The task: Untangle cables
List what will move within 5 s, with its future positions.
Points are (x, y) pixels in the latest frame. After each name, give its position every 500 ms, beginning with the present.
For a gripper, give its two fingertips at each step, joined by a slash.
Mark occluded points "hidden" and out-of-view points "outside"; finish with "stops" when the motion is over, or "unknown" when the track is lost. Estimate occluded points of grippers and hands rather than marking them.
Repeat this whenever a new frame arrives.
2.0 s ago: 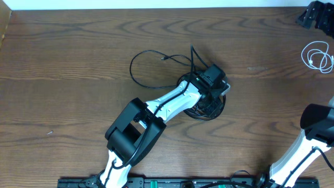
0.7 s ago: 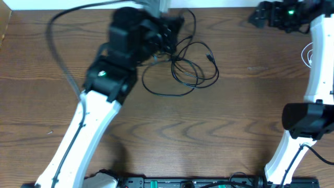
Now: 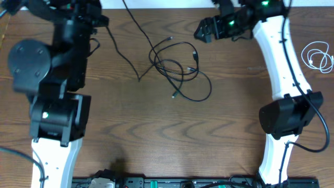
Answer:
long black cable: (154, 59) (140, 64) (140, 64) (135, 61) (130, 59) (122, 59) (105, 66) (97, 79) (102, 87) (112, 91) (116, 91)
short black cable: (176, 63) (159, 67) (159, 67) (166, 66) (177, 62) (209, 49) (243, 50) (248, 59) (271, 70) (271, 70) (271, 76)
robot's left gripper: outside outside outside outside outside (10, 1)/(11, 0) outside outside outside outside outside
robot's right gripper: (195, 37)/(215, 33) (174, 64)/(187, 52) (156, 81)/(163, 69) (161, 77)/(162, 76) (175, 39)/(175, 39) outside outside outside outside outside outside

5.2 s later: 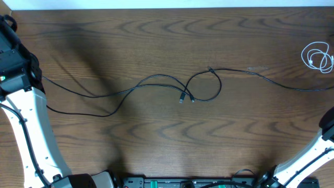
long black cable: (116, 91) (122, 96) (129, 97) (140, 97) (145, 97) (145, 97) (145, 97) (147, 97) (150, 96) (152, 95) (152, 95)
short black cable: (271, 79) (271, 79) (271, 79) (271, 79) (271, 79) (271, 79) (270, 79) (271, 76) (280, 62) (304, 45) (314, 64)
robot's left gripper: outside (36, 56)/(37, 55) (93, 67)/(94, 66) (124, 72)/(125, 72) (130, 76)/(131, 75) stops
robot's right gripper: outside (286, 28)/(310, 33) (226, 37)/(243, 38) (195, 64)/(204, 68) (193, 75)/(199, 79) (195, 75)/(198, 77) (191, 70)/(198, 75) (192, 74)/(192, 74) (223, 35)/(223, 35) outside outside

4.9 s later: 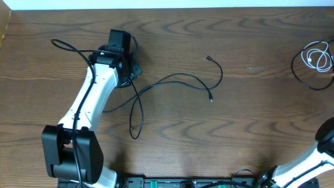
long black cable: (152, 95) (152, 95) (160, 90) (168, 93) (170, 93) (170, 93) (170, 93) (171, 91) (172, 88) (173, 84) (256, 63)
robot's left gripper: (129, 76)/(130, 75) (130, 74)/(131, 73) (169, 66)/(170, 66) (181, 73)/(199, 78) (131, 53)/(153, 49) (106, 62)/(127, 53) stops
robot's right gripper: outside outside (302, 18)/(326, 28) (291, 19)/(315, 27) (234, 36)/(256, 33) (184, 71)/(200, 56) (175, 87)/(187, 71) (176, 89)/(187, 73) (186, 78)/(188, 76) (195, 73)/(195, 73) (286, 10)/(286, 10)

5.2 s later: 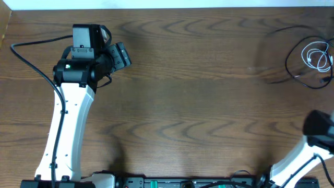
long black cable: (290, 55) (311, 70) (308, 76) stops
robot's left gripper: (106, 63)/(126, 54) (106, 63)/(127, 54) (106, 63)/(127, 54) (100, 58)/(123, 53) stops
robot's right gripper: outside outside (323, 30)/outside (266, 28)/(295, 26) (278, 27)/(314, 26) (278, 29)/(313, 30) (286, 31)/(327, 29) (268, 63)/(303, 59) (257, 92)/(291, 88) (253, 101)/(286, 97) (248, 106)/(277, 103)

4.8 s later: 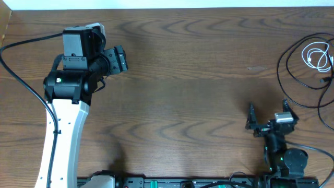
robot's left gripper: (100, 58)/(124, 54) (100, 58)/(124, 54) (100, 58)/(124, 54) (100, 58)/(124, 54) (95, 64)/(120, 61) (99, 81)/(122, 81) (98, 96)/(121, 95) (99, 103)/(122, 103) (95, 107)/(118, 106) stops

